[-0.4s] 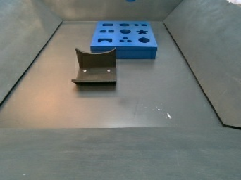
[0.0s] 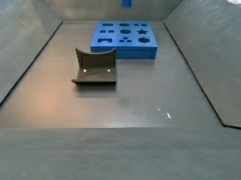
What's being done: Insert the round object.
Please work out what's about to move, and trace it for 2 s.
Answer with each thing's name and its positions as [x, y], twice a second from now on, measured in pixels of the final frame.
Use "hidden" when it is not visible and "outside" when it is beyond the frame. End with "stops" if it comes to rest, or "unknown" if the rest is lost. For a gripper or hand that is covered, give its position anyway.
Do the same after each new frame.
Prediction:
blue round peg: [127, 3] [122, 12] [124, 17] stops

